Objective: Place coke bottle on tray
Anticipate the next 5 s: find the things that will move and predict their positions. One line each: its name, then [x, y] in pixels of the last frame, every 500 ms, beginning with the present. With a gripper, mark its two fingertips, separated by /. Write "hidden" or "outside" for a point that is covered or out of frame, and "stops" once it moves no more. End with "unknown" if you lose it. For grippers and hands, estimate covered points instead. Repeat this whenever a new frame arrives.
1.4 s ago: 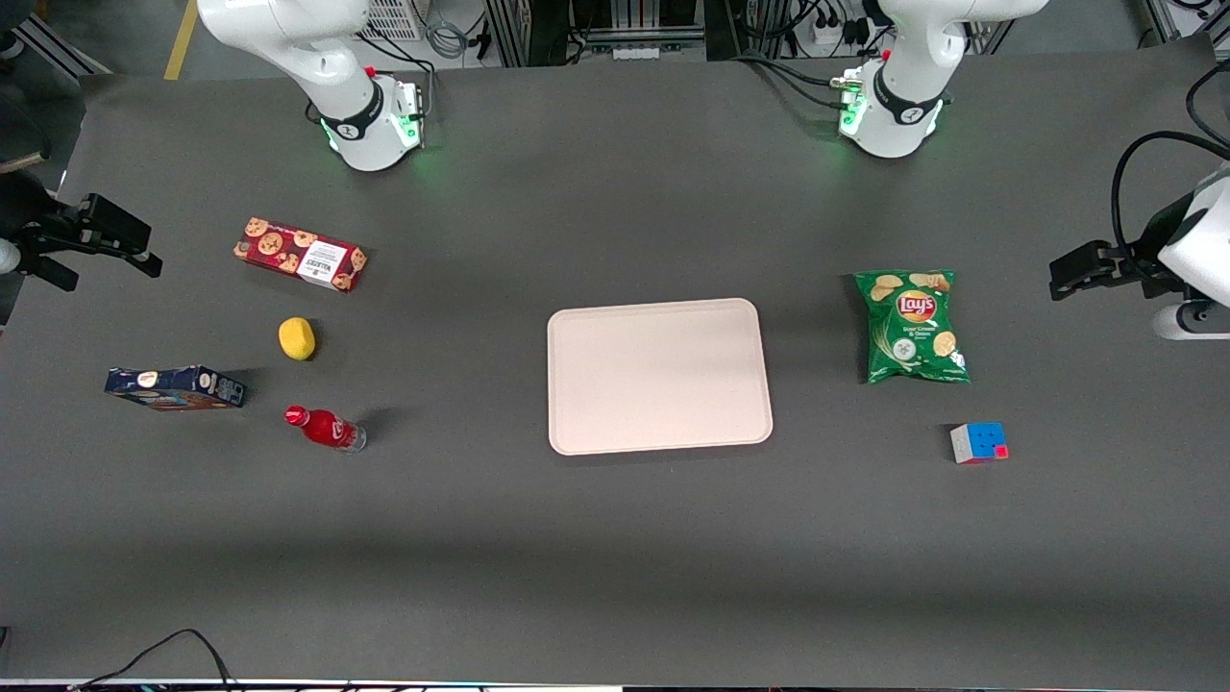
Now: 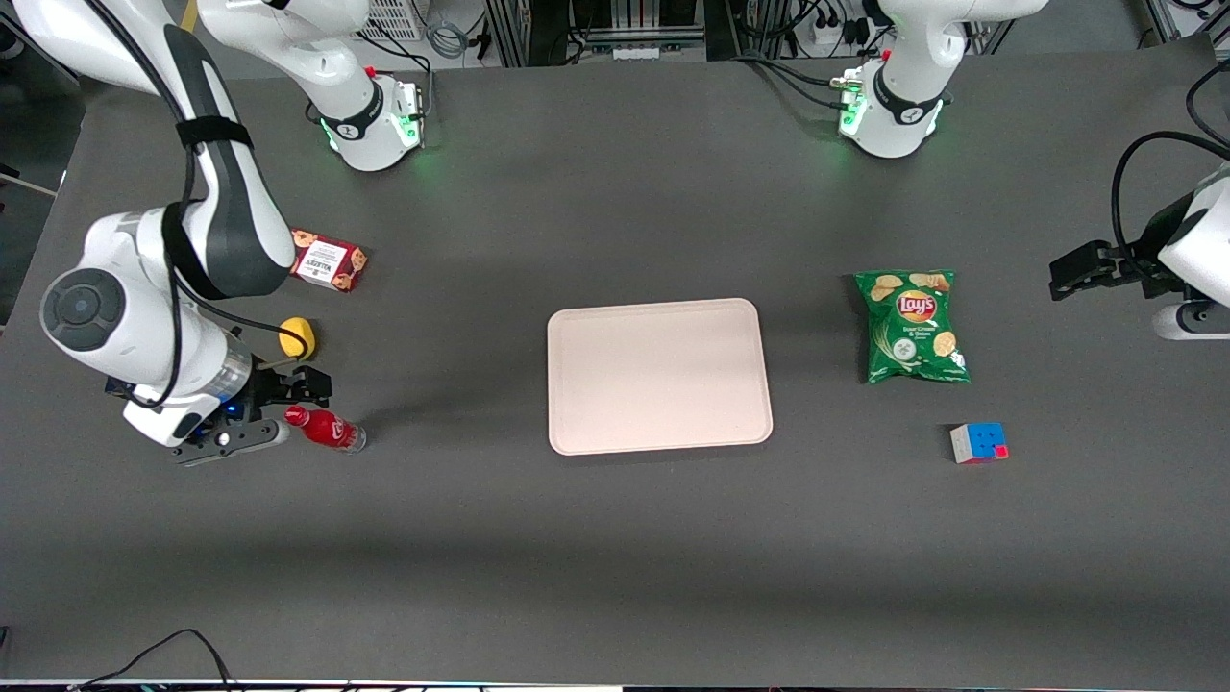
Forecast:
red coke bottle: [327, 429] [327, 429] [327, 429] [327, 429] [327, 429] [327, 429] [325, 430] [285, 398] [292, 344] [446, 319] [514, 347]
gripper: [262, 418]/[323, 403] [275, 423]/[332, 410] [265, 424]/[323, 411] [270, 424]/[326, 412] [276, 424]/[323, 414] [287, 425]/[320, 419] [296, 426]/[315, 422] [252, 393]/[274, 388] [246, 329]/[272, 323] [413, 299]/[437, 297] [521, 339]/[544, 340]

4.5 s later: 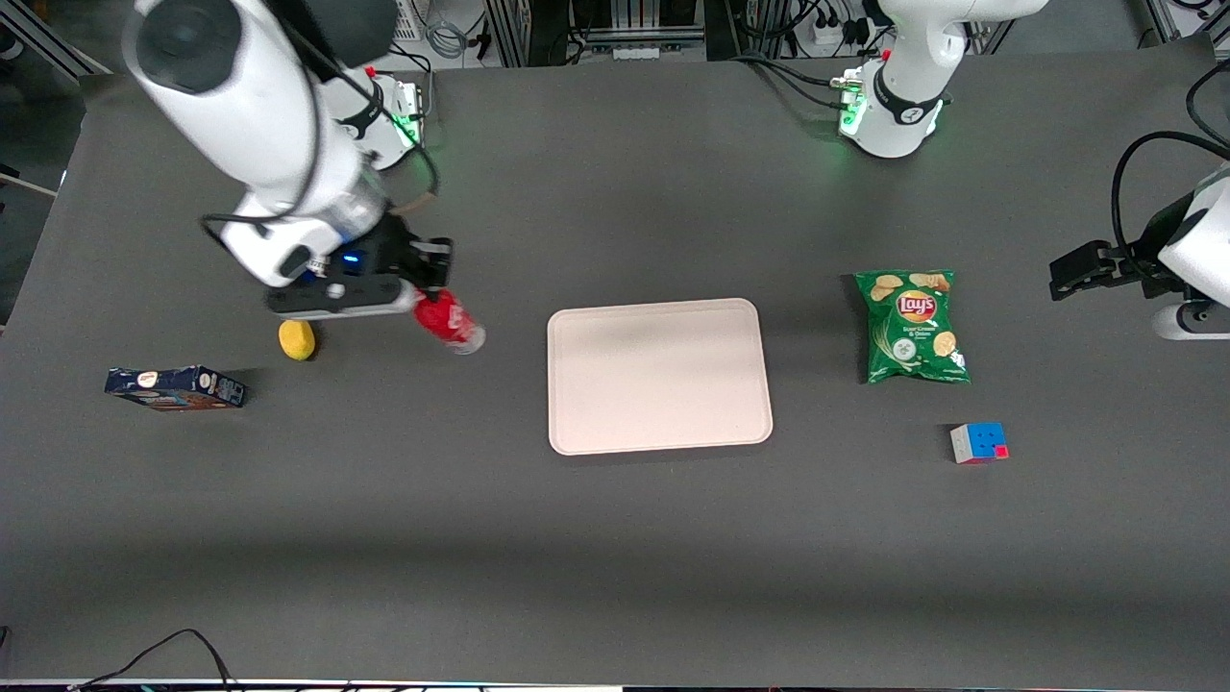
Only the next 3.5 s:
red coke bottle: [446, 319] [514, 347] [579, 373] stops
gripper: [413, 299]/[438, 297] [521, 339]/[544, 340] [566, 363]/[586, 364] [565, 366]/[585, 367] [549, 366]/[601, 370] [446, 354]/[515, 360] [270, 319]/[341, 319] [132, 290]/[202, 286]

